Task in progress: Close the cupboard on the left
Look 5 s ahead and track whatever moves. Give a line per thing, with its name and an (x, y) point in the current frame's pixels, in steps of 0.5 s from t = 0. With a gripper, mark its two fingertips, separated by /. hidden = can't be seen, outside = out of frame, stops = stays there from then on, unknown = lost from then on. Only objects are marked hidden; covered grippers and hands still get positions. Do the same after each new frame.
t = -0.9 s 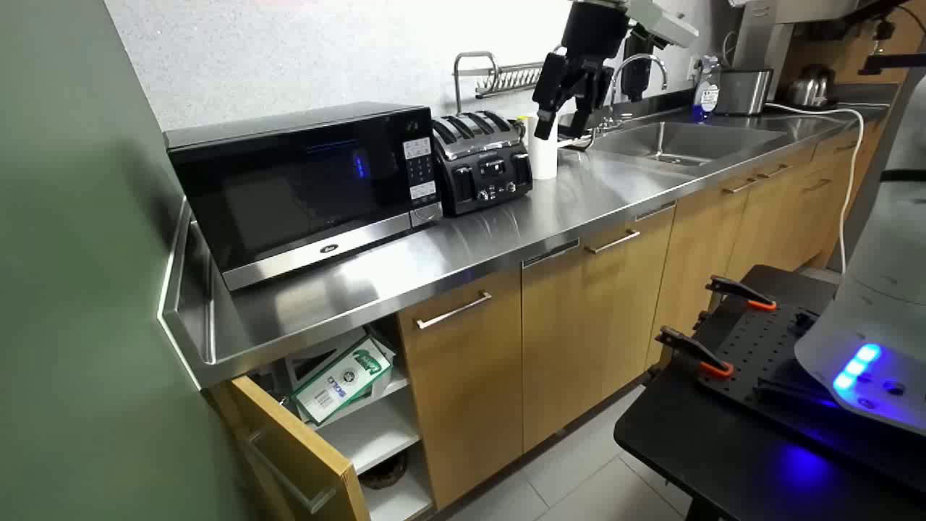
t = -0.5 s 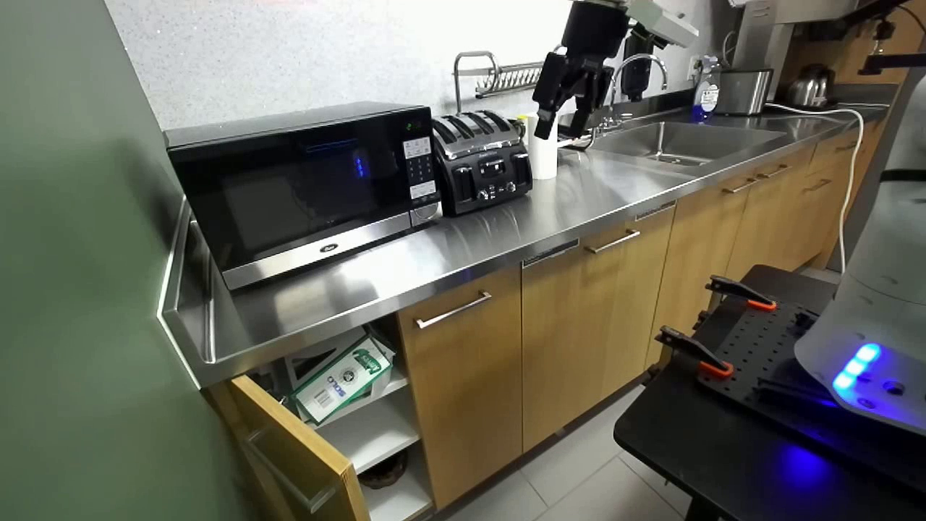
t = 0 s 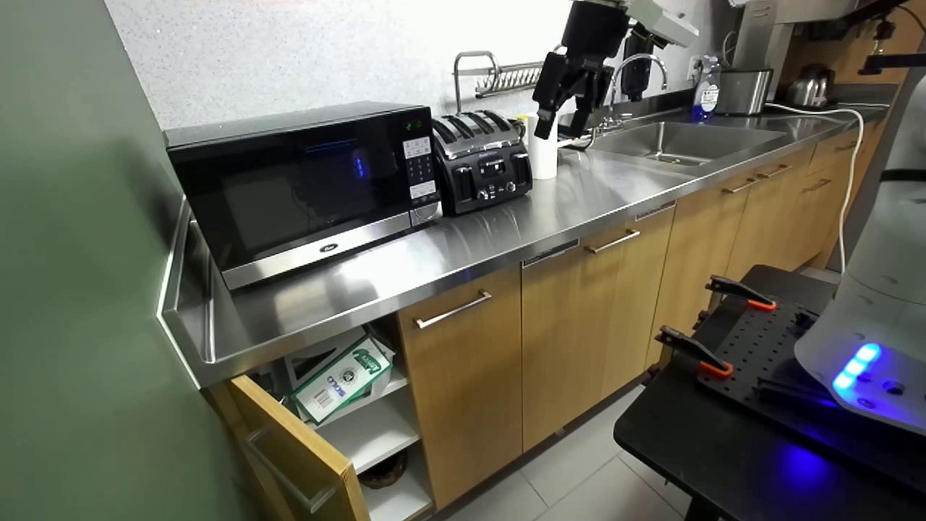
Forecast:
gripper: (571, 136)/(542, 137) (571, 136)/(541, 139) (527, 179)/(512, 198) (496, 210)/(490, 236) (488, 220)/(491, 254) (398, 265)/(420, 312) (314, 330)/(342, 376) (308, 339)/(334, 386) (298, 392)/(316, 423) (294, 445)/(295, 448) (319, 465)/(319, 466)

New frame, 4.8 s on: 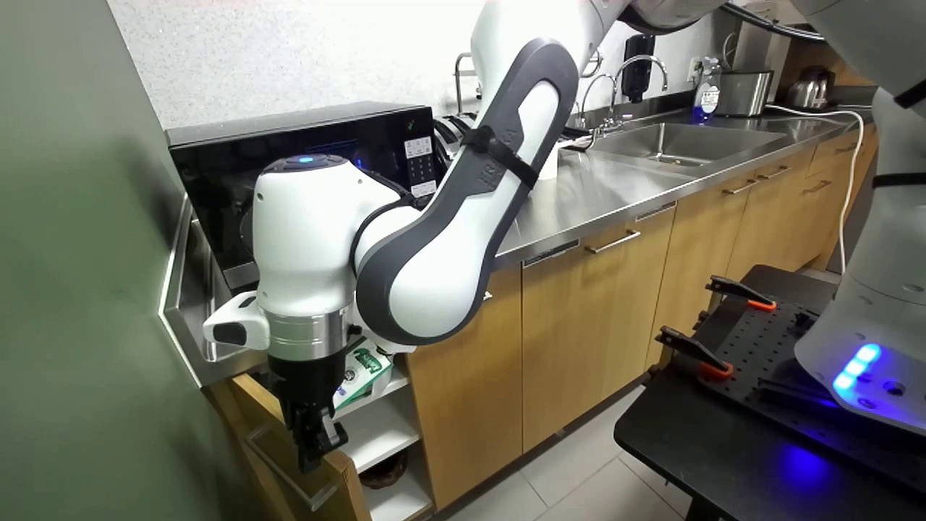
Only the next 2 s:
wooden cupboard door with metal handle: (299, 466) (321, 460) (338, 452) (338, 438) (337, 431)
gripper: (308, 464)/(308, 464) (340, 448)/(340, 449) (363, 395)/(363, 395) (368, 361)/(369, 362) (366, 331)/(367, 331)

